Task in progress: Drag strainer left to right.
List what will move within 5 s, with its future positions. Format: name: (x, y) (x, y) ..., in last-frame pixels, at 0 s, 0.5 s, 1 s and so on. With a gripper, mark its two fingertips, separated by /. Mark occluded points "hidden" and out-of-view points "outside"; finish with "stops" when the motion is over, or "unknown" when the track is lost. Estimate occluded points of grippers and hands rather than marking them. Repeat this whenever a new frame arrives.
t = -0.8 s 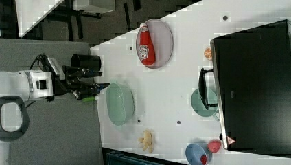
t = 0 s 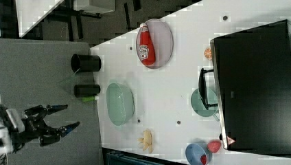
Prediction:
green oval strainer: (120, 104) (120, 104) (120, 104) (120, 104) (120, 104) (125, 104) (130, 104) (137, 102) (150, 98) (159, 97) (165, 98)
black robot gripper: (68, 106)/(80, 123) (84, 110)/(92, 126) (100, 111)/(103, 127) (111, 106)/(114, 122) (122, 101)/(124, 118) (128, 99)/(130, 116) (133, 97)/(135, 115) (141, 94)/(143, 113) (155, 88)/(157, 108) (166, 85)/(168, 107) (174, 86)/(176, 108)

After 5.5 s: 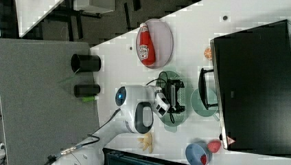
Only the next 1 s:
black robot gripper: (183, 86)/(185, 108) (143, 93)/(148, 116) (102, 101)/(111, 123)

